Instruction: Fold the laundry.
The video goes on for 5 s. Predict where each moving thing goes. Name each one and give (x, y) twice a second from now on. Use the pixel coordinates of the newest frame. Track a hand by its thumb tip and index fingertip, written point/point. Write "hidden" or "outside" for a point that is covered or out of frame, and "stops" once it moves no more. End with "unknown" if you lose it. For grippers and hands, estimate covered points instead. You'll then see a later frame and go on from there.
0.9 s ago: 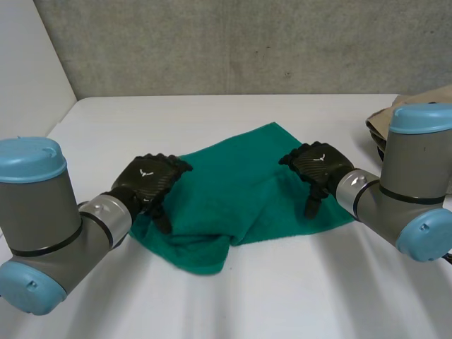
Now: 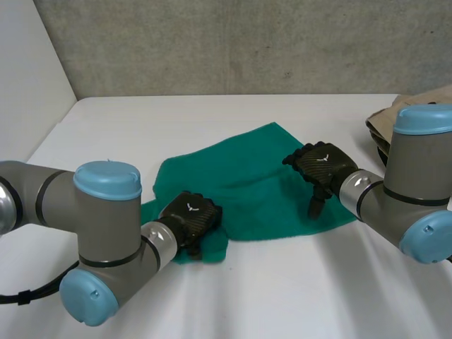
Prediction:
green towel: (238, 197) (232, 184) (226, 171) (226, 180) (227, 189) (227, 188) (227, 187) (226, 185) (218, 158) (231, 139) (236, 170)
left robot hand: (197, 257)/(219, 223) (185, 194)/(195, 165) (172, 132)/(170, 107) (156, 165)/(156, 135) (159, 196)/(169, 153) (182, 191)/(201, 140) (186, 194)/(206, 167) (186, 176)/(199, 155) (176, 131)/(181, 110) (167, 175)/(178, 148) (167, 193)/(186, 153)
right robot hand: (313, 217)/(283, 162) (302, 217)/(285, 178) (290, 217)/(286, 195) (288, 209)/(278, 190) (289, 210)/(274, 189) (293, 220)/(277, 196) (295, 212)/(279, 187) (294, 202)/(278, 179) (294, 142)/(283, 124) (286, 152)/(275, 129) (287, 210)/(273, 182)

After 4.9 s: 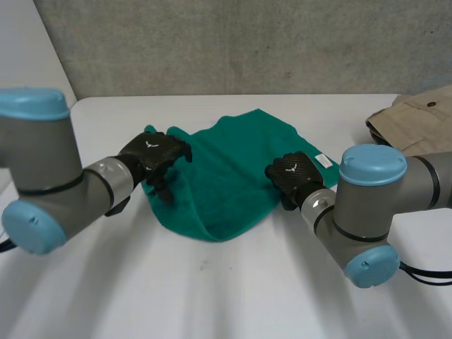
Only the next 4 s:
green towel: (237, 171) (236, 165) (228, 150) (201, 113) (205, 110) (208, 108) (216, 116) (239, 165) (239, 206)
left robot hand: (169, 202)/(189, 160) (160, 159)/(171, 127) (150, 102)/(152, 81) (132, 18)/(134, 5) (115, 43)/(116, 29) (98, 68)/(98, 53) (87, 99)/(85, 83) (93, 164)/(93, 148) (86, 247)/(94, 227)
right robot hand: (287, 208)/(273, 183) (286, 221)/(273, 177) (285, 223)/(276, 173) (283, 187)/(290, 168) (299, 166)/(299, 148) (316, 146)/(308, 129) (331, 144)/(319, 127) (348, 212)/(343, 192) (391, 257)/(366, 239)

